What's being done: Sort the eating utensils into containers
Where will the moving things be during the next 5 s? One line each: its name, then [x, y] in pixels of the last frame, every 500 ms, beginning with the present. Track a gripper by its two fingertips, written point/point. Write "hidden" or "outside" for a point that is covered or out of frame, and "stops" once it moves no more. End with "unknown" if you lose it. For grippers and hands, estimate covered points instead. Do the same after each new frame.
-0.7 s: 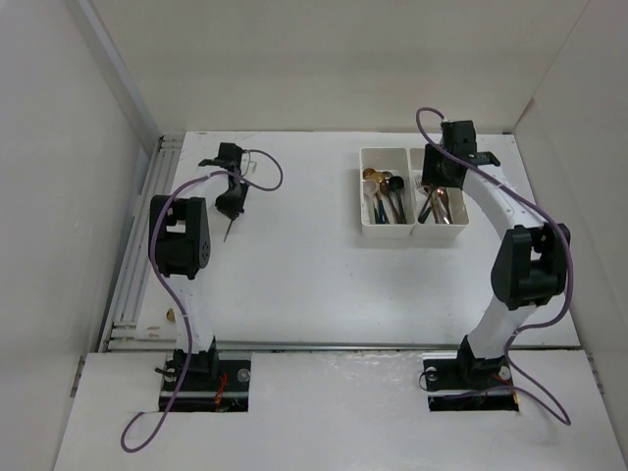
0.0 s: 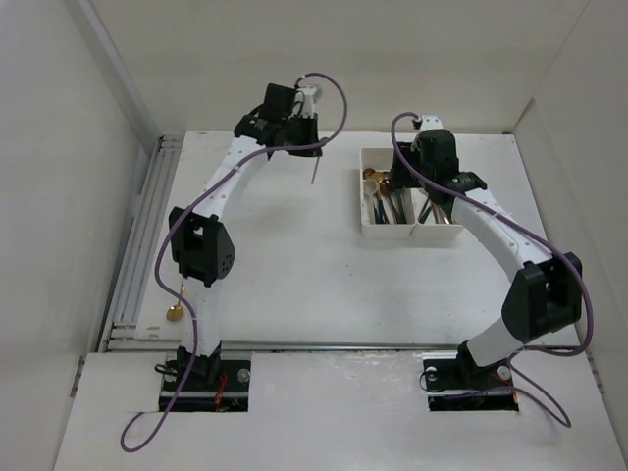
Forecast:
thin silver spoon: [318, 157] [342, 180] [366, 203] stops
gold spoon with green handle: [182, 288] [182, 288] [182, 288] [182, 288] [182, 288] [182, 288] [247, 265] [275, 256] [278, 257] stops
robot's left gripper: [319, 153]/[321, 153] [372, 154]/[374, 154] [366, 177]/[389, 179] [211, 193]/[244, 196] [169, 270]/[196, 267] [179, 273]/[182, 273] [255, 247]/[257, 250] [294, 247]/[299, 264] [274, 224]/[288, 229] [279, 269]/[287, 273] [255, 265]/[273, 271]
robot's right gripper: [392, 172]/[410, 172] [408, 175]/[428, 179] [418, 175]/[439, 180] [379, 189]/[399, 189] [353, 185]/[374, 181] [357, 179]/[378, 175] [363, 176]/[385, 172] [373, 179]/[397, 174] [379, 183]/[403, 179] [380, 183]/[405, 179] [379, 176]/[404, 172]

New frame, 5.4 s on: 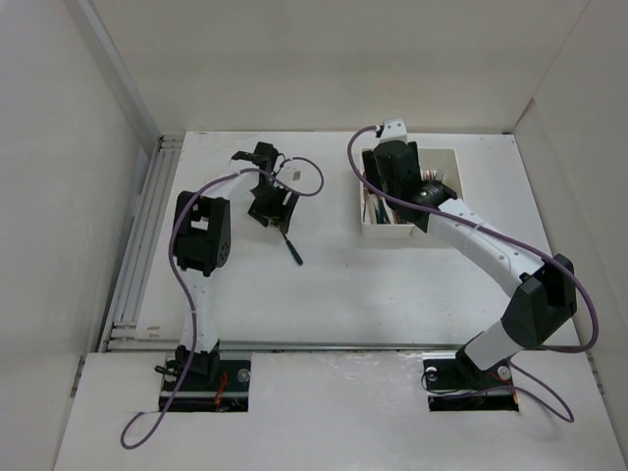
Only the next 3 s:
gold spoon with green handle: [286, 237] [297, 232] [300, 232] [318, 168] [397, 163] [380, 194] [378, 198]
robot's left gripper: [270, 226]/[288, 232] [289, 225]/[307, 233] [294, 247]/[297, 248] [318, 178]/[322, 178] [395, 182]/[399, 182] [379, 181]/[405, 182] [245, 99]/[274, 88]
robot's right gripper: [378, 174]/[403, 169] [384, 174]/[410, 169] [388, 173]/[414, 169] [397, 169]/[425, 169] [468, 165]/[497, 179] [517, 166]/[557, 190] [583, 196]/[626, 230]

